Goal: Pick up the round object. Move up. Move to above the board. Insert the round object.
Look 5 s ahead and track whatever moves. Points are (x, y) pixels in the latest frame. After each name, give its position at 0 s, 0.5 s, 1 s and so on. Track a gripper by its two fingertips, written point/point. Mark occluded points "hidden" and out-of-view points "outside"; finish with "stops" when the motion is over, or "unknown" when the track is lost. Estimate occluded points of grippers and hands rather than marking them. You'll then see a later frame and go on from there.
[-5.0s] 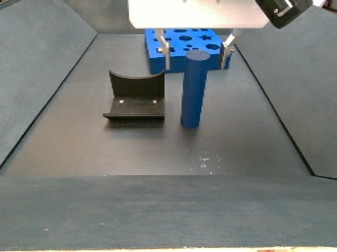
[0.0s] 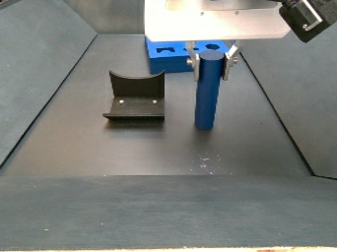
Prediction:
blue cylinder peg: (208, 90) (212, 63) (218, 36) (224, 12) (221, 5) (206, 3) hidden hidden (182, 1) (176, 2) (181, 6)
gripper: (199, 77)/(220, 77) (203, 48)/(226, 49) (212, 9)/(237, 11) outside outside outside outside outside outside outside outside

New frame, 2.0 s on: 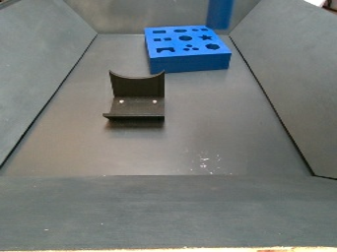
blue cylinder peg: (221, 5) (206, 3) hidden hidden (182, 1) (176, 2) (181, 6) (185, 12) (188, 16) stops
gripper: outside outside outside outside outside outside outside outside (182, 1)/(195, 2) outside/(196, 1) (185, 2)/(198, 4)

